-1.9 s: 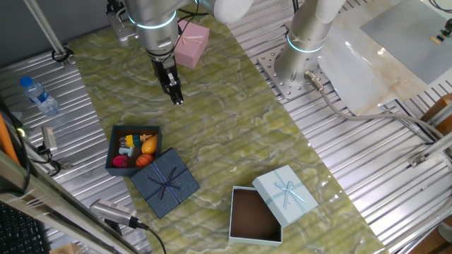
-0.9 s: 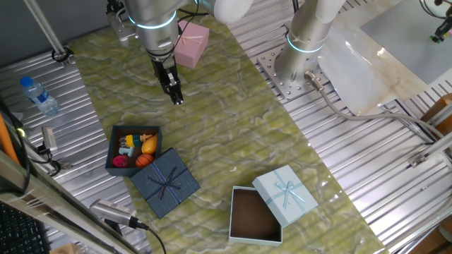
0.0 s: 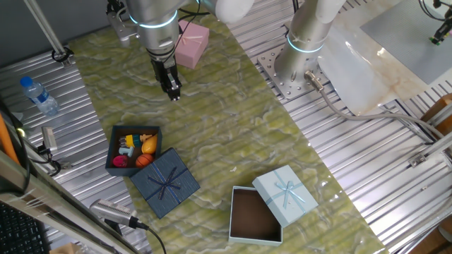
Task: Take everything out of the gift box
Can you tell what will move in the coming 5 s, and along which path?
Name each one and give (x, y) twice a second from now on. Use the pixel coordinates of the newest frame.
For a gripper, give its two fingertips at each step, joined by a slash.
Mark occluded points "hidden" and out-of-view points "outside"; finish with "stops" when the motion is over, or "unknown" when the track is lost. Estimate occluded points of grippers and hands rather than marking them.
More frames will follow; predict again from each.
gripper: (174, 100)/(167, 87) (170, 96)/(169, 94) (170, 95)/(170, 95) (170, 95)/(170, 95) (170, 95)/(170, 95) (169, 95)/(169, 95) (170, 95)/(170, 95) (169, 97)/(169, 97) (168, 97)/(168, 97) (165, 101)/(165, 101) (164, 104)/(164, 104)

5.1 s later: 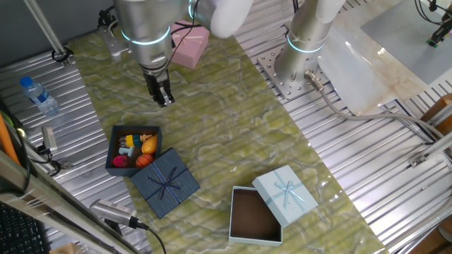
gripper: (163, 106)/(163, 106) (158, 110)/(158, 110) (153, 115)/(153, 115) (150, 121)/(150, 121) (149, 125)/(149, 125) (150, 134)/(150, 134) (150, 135)/(150, 135) (148, 137)/(148, 137) (149, 139)/(146, 136) (149, 142)/(146, 138) (150, 145)/(144, 137)

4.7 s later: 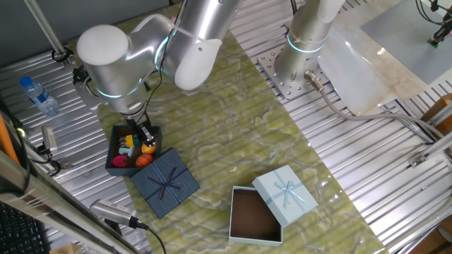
gripper: (149, 143)/(146, 138) (150, 145)/(144, 137) (150, 146)/(143, 138) (150, 147)/(143, 139) (151, 150)/(144, 142) stops

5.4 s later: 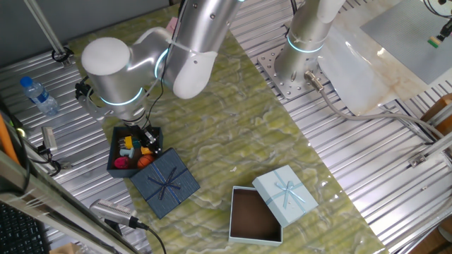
orange toy mango: (149, 146) (150, 146) (151, 146) (152, 145) (152, 145) (152, 145) (153, 143) (153, 136) (151, 125) (156, 114) (162, 102)
gripper: (155, 151)/(143, 140) (154, 150)/(145, 142) (153, 151)/(145, 144) (155, 152)/(143, 142) (155, 152)/(144, 141) (153, 151)/(146, 143) (152, 151)/(145, 144) (151, 143)/(144, 136) (149, 131)/(141, 124) (153, 119)/(144, 113) (162, 109)/(154, 104)

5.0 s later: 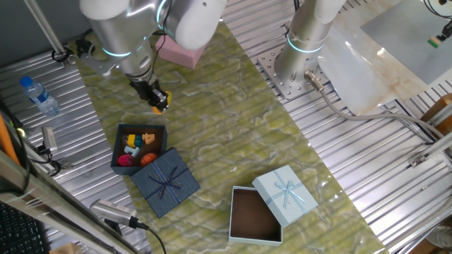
orange toy mango: (162, 102) (166, 100) (169, 98) (172, 98) (172, 98) (170, 101) (166, 103) stops
gripper: (162, 109)/(154, 104) (169, 104)/(161, 99) (171, 104)/(163, 99) (172, 104)/(164, 99) (172, 105)/(164, 100) (171, 105)/(164, 100) (172, 105)/(162, 99) (168, 105)/(154, 97) (158, 109)/(147, 103) (153, 117)/(143, 111) (149, 127)/(140, 121)

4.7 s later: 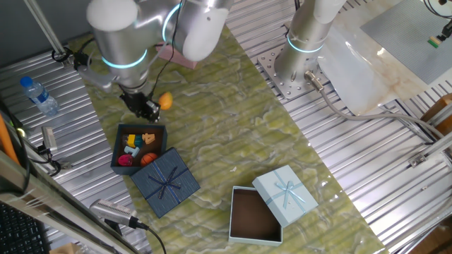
gripper: (151, 123)/(141, 117) (148, 132)/(136, 124) (147, 139)/(134, 129) (147, 142)/(134, 131) (145, 144)/(133, 133) (144, 144)/(134, 136) (143, 146)/(135, 138) (144, 149)/(136, 141) stops

